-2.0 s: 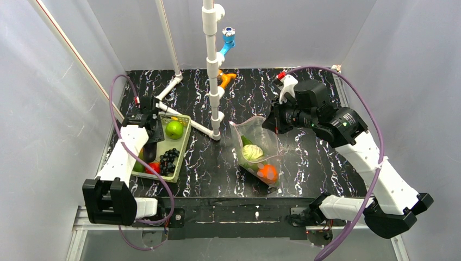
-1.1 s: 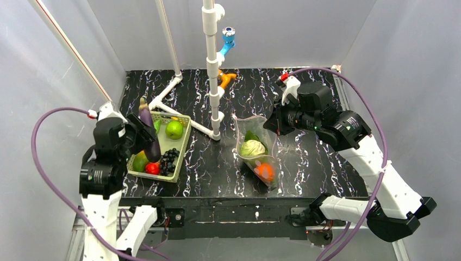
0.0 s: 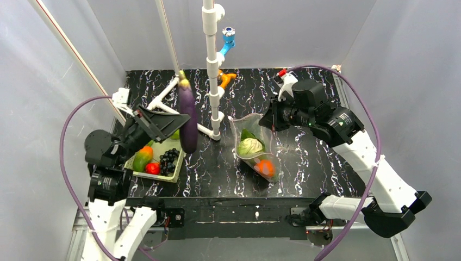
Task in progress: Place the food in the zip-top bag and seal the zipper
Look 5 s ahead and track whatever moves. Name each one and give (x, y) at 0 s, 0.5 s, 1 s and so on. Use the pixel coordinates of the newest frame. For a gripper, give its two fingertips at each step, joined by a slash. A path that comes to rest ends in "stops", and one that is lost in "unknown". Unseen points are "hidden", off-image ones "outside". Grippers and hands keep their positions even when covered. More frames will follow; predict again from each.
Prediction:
clear zip-top bag: (255, 146) (256, 140) (255, 146) (256, 148) (257, 146) (254, 146) (257, 149) (256, 155) (256, 157) (251, 162) (244, 160)
purple eggplant: (187, 115) (267, 129) (261, 115) (255, 112) (252, 121) (248, 131) (250, 145) (252, 151) (253, 156) (255, 161) (248, 161)
pale green cabbage: (249, 147) hidden (250, 146) (252, 147) (254, 148) (250, 149) (255, 148) hidden hidden (240, 178) (236, 174)
round orange fruit: (264, 167) (259, 163) (256, 168) (257, 170) (259, 167) (256, 168) (263, 168) (264, 173) (267, 171) (265, 179) hidden
robot's left gripper: (190, 116)/(191, 114) (266, 125)/(273, 132) (255, 106)/(264, 113) (255, 114)/(265, 121) (246, 119)/(255, 122) (238, 128)/(255, 130) (240, 124)/(256, 134) (249, 141)/(257, 155) (256, 154)/(259, 163) (263, 152)/(263, 163) (254, 158)/(253, 168)
robot's right gripper: (260, 121)/(260, 121) (261, 114)/(261, 114) (262, 117)/(262, 117) (264, 115)/(264, 115) (262, 115)/(262, 115) (261, 115)/(261, 115) (257, 118)/(257, 118) (253, 130)/(253, 130) (253, 134)/(253, 134) (251, 135)/(251, 135) (249, 136)/(249, 136)

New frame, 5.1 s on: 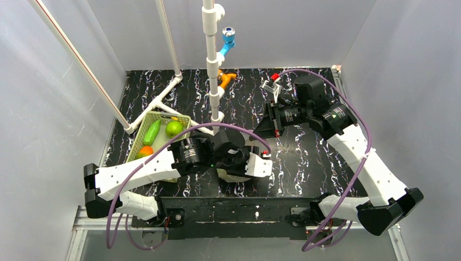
clear zip-top bag: (243, 159) (246, 159) (246, 161) (248, 156) (248, 153) (252, 152) (259, 148) (265, 145) (265, 145) (260, 146) (259, 146)
purple eggplant: (246, 160) (246, 161) (249, 159) (249, 155) (247, 150) (254, 149) (262, 146) (270, 143) (272, 142) (270, 142) (269, 142)
pale green cabbage: (234, 172) (237, 172) (236, 173) (243, 165) (240, 160) (246, 159) (249, 155) (253, 150) (252, 149) (247, 151) (245, 152)
round orange fruit: hidden hidden (255, 183) (260, 177) (259, 173) (264, 170) (267, 169) (270, 168) (268, 168) (264, 169) (262, 171)
robot's left gripper: (251, 158)/(250, 168) (251, 155)/(252, 165) (249, 145)/(258, 171) (234, 133)/(251, 147) (219, 151)/(234, 148) (236, 149)/(239, 149) (256, 123)/(257, 123) (253, 130)/(253, 129) (256, 125)/(257, 124) stops
robot's right gripper: (249, 136)/(249, 136) (252, 133)/(252, 133) (251, 131)/(251, 131) (250, 132)/(250, 132) (249, 130)/(249, 130) (256, 129)/(256, 129) (275, 118)/(276, 117) (262, 137)/(275, 131) (276, 136)/(279, 135) (266, 147)/(278, 141) (266, 142)/(278, 137)

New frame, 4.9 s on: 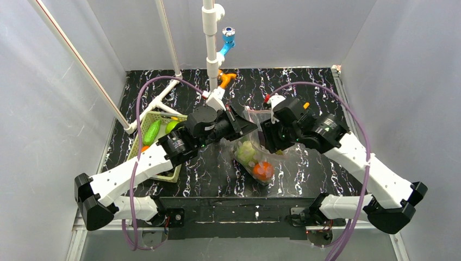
clear zip-top bag: (259, 146) (256, 148) (258, 146) (270, 134) (272, 135) (258, 141) (251, 139) (249, 136) (255, 140) (247, 146) (247, 146)
purple eggplant: (269, 141) (269, 145) (269, 143) (274, 129) (272, 131) (257, 138) (250, 137) (250, 136) (255, 136) (252, 146) (248, 145)
pale green cabbage: (246, 151) (244, 154) (246, 150) (262, 137) (266, 138) (250, 147) (242, 147) (237, 145) (246, 147) (235, 154) (235, 153)
round orange fruit: (263, 171) (261, 173) (259, 171) (280, 158) (285, 157) (267, 164) (259, 163) (254, 161) (264, 164) (253, 171) (251, 172)
robot's left gripper: (256, 126)/(257, 125) (254, 127)/(255, 126) (255, 125)/(256, 124) (261, 118)/(261, 117) (246, 137)/(247, 136) (244, 121)/(244, 121) (236, 124)/(236, 123) (233, 121)/(234, 120) (241, 121)/(242, 120) stops
robot's right gripper: (266, 147)/(277, 141) (273, 152)/(279, 149) (270, 136)/(286, 129) (280, 126)/(280, 126) (270, 137)/(270, 137) (278, 123)/(278, 123) (268, 127)/(268, 127) (275, 124)/(275, 124) (272, 131)/(272, 131) (264, 135)/(275, 129) (259, 122)/(259, 122)

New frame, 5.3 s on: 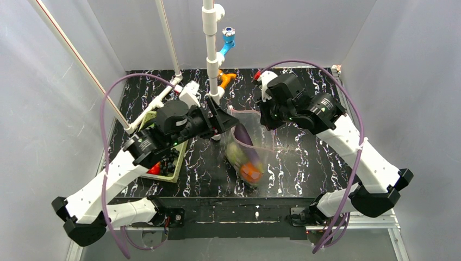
clear zip-top bag: (248, 146) (256, 147) (265, 148) (266, 148) (264, 148) (264, 148) (263, 149) (264, 150) (265, 152) stops
purple eggplant: (246, 144) (255, 146) (264, 148) (265, 149) (264, 150) (263, 151) (263, 152) (263, 153) (264, 155) stops
pale green cabbage: (236, 153) (247, 154) (258, 156) (259, 156) (259, 156) (258, 156) (257, 157) (258, 158) (258, 161) stops
round orange fruit: (251, 172) (264, 170) (278, 167) (280, 168) (279, 169) (278, 169) (277, 170) (278, 171) (277, 174) stops
robot's left gripper: (225, 125)/(238, 120) (172, 131)/(196, 129) (154, 152)/(176, 147) (150, 155)/(171, 151) (144, 131)/(163, 136) (145, 133)/(160, 141) (141, 133)/(153, 139) (152, 139)/(162, 141) (168, 146)/(180, 146) (147, 137)/(164, 141) (145, 134)/(160, 139)
robot's right gripper: (262, 121)/(262, 121) (270, 122)/(270, 122) (273, 126)/(273, 126) (272, 127)/(272, 127) (270, 128)/(270, 128) (270, 129)/(270, 129) (270, 129)/(270, 129) (270, 130)/(270, 130) stops

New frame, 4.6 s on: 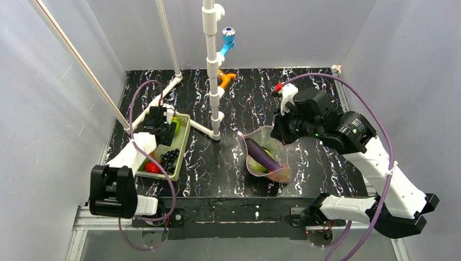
clear zip-top bag: (266, 154) (264, 154) (264, 154) (263, 154) (259, 153) (255, 146) (258, 141) (259, 141) (257, 144) stops
purple eggplant: (264, 156) (262, 157) (261, 157) (260, 157) (256, 155) (252, 147) (254, 143) stops
bumpy green cucumber: hidden hidden hidden hidden (192, 127) (221, 128) (246, 129) (257, 133) (258, 139) (261, 143) (265, 146)
pale green cabbage: (259, 162) (257, 162) (257, 162) (256, 162) (252, 160) (248, 151) hidden hidden hidden hidden (260, 149)
round orange fruit: (279, 175) (277, 176) (276, 176) (275, 176) (271, 174) (265, 170) (267, 166) (267, 165) (266, 168) (267, 170) (270, 170)
robot's left gripper: (147, 136)/(163, 140) (146, 134)/(160, 139) (147, 136)/(153, 138) (145, 132)/(153, 131) (178, 137)/(183, 134) (221, 140)/(223, 136) (260, 140)/(261, 133) (257, 142)/(257, 134) (261, 142)/(262, 126) (253, 134)/(261, 115) (198, 126)/(219, 120)
robot's right gripper: (272, 133)/(272, 133) (270, 133)/(270, 133) (269, 133)/(269, 133) (268, 132)/(268, 132) (265, 132)/(265, 132) (263, 124)/(263, 124) (268, 115)/(268, 115) (269, 117)/(269, 117) (265, 121)/(265, 121) stops

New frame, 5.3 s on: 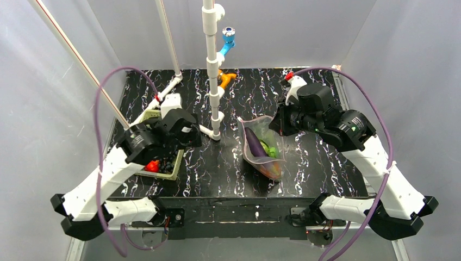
green-orange mango: hidden hidden (145, 158) (145, 157) (145, 155) (148, 148) (147, 148) (147, 148) (147, 148) (147, 147) (150, 140)
robot's left gripper: (170, 138)/(197, 135) (142, 162)/(164, 151) (134, 162)/(152, 148) (135, 166)/(155, 157) (141, 163)/(151, 159) (144, 152)/(146, 151) (150, 139)/(153, 138) (142, 149)/(158, 144) (137, 149)/(153, 148) (138, 149)/(152, 148) (141, 142)/(155, 139)

